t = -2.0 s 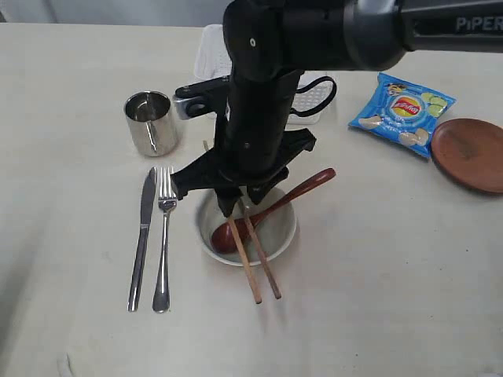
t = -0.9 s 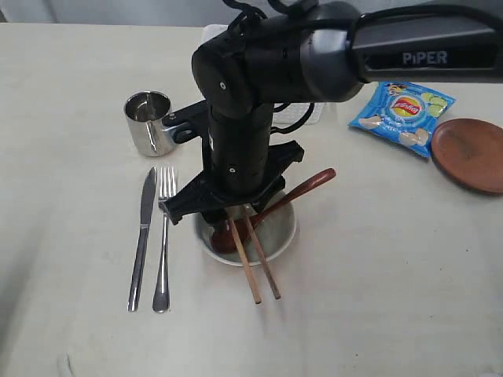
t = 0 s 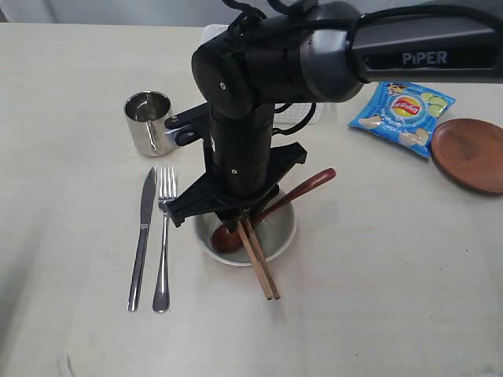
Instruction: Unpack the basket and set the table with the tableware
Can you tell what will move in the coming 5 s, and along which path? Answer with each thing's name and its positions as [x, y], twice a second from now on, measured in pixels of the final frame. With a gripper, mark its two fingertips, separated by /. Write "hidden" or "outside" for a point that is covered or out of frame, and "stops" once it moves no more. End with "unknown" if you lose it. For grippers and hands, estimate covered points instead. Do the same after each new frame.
robot's right gripper: [229, 226]/[251, 214] [229, 226]/[252, 214] [232, 228]/[255, 217] [237, 226]/[250, 219] [240, 227]/[252, 222] [238, 225]/[251, 224] [232, 230]/[246, 229] [234, 230]/[247, 229] [231, 230]/[252, 228] [222, 219]/[262, 215] [279, 140]/[324, 139]

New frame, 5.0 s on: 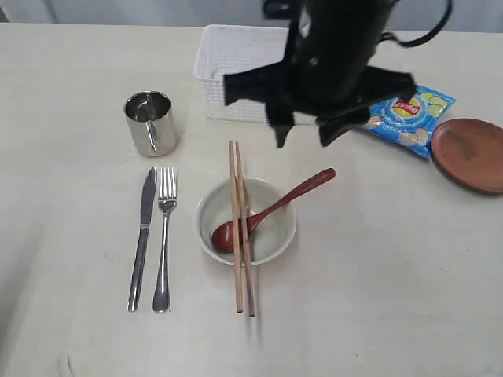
brown round plate: [478, 156] [478, 156] [478, 156] [478, 156] [478, 156] [476, 156] [487, 152] [498, 127] [422, 90] [378, 80] [346, 104]
robot's right gripper: [279, 140]/[324, 139] outside outside [500, 189]/outside [498, 178]/outside outside outside outside [479, 100]/[483, 104] [421, 62]/[426, 65] [394, 108]/[399, 110]

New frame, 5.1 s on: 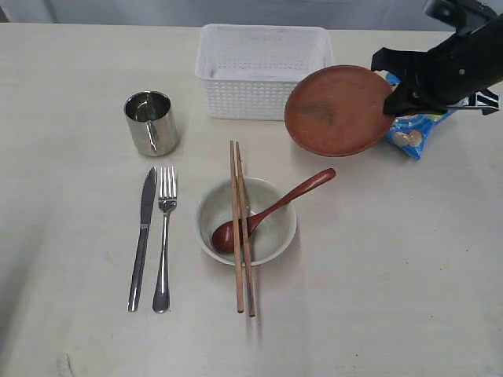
brown round plate: [340, 111] [360, 119] [326, 132] [291, 144] [257, 156] stops
robot's right gripper: [389, 109]/[394, 111] [407, 113]/[412, 114] [345, 133]/[350, 134] [301, 135]/[306, 136] [285, 127]/[308, 131] [336, 157]/[336, 157] [326, 191]/[354, 190] [280, 233]/[319, 234] [271, 224]/[308, 229] [277, 225]/[301, 229] [278, 232]/[302, 235]

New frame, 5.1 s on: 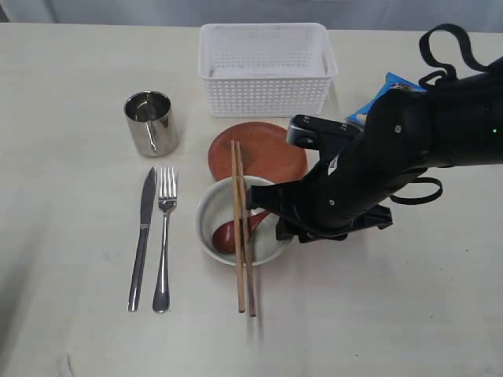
light wooden chopstick: [237, 226] [237, 226] [237, 226] [240, 225] [236, 235] [222, 262] [215, 291] [214, 296] stops
darker wooden chopstick: [245, 229] [245, 229] [244, 229] [248, 228] [244, 237] [228, 260] [219, 285] [219, 291] stops
white bowl: [246, 221] [246, 221] [246, 221] [250, 221] [250, 224] [239, 234] [233, 251] [232, 257] stops
dark red wooden spoon: [272, 210] [272, 210] [272, 210] [277, 211] [276, 213] [264, 218] [257, 231] [257, 236] [252, 231] stops
robot's right gripper: [278, 232]/[302, 235] [278, 231]/[301, 235] [277, 226]/[300, 230] [278, 237]/[300, 240] [281, 251]/[304, 253] [283, 260]/[287, 260] [269, 259]/[272, 259] [265, 263]/[272, 263] [252, 251]/[287, 252] [299, 222]/[335, 225] [392, 134]/[425, 150]

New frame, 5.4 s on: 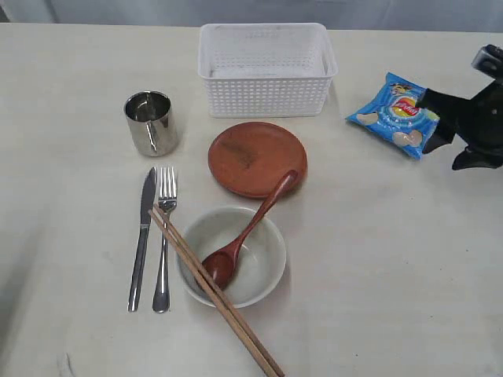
blue chip bag: [403, 115] [414, 115] [425, 115] [362, 116] [298, 117] [266, 127] [254, 145] [256, 148] stops
robot's right gripper: [425, 147]/[456, 164] [401, 150]/[426, 166] [413, 157]/[413, 157] [325, 150]/[325, 150] [271, 161]/[272, 161] [258, 158]/[259, 158] [248, 161]/[262, 163] [244, 143]/[261, 145] [261, 150]/[261, 150] [265, 157]/[265, 157] [259, 85]/[259, 85]

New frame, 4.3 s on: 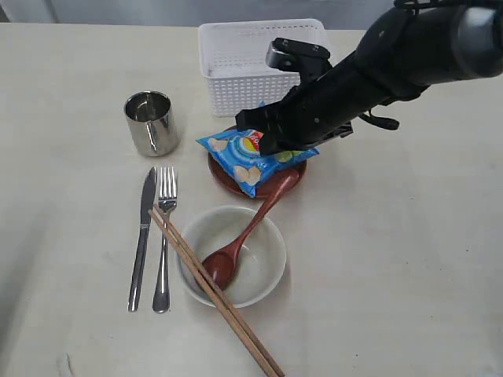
robot's right gripper: [264, 150]/[264, 150] [259, 118]/[259, 118] [294, 16]/[294, 16] outside outside outside outside outside outside stops

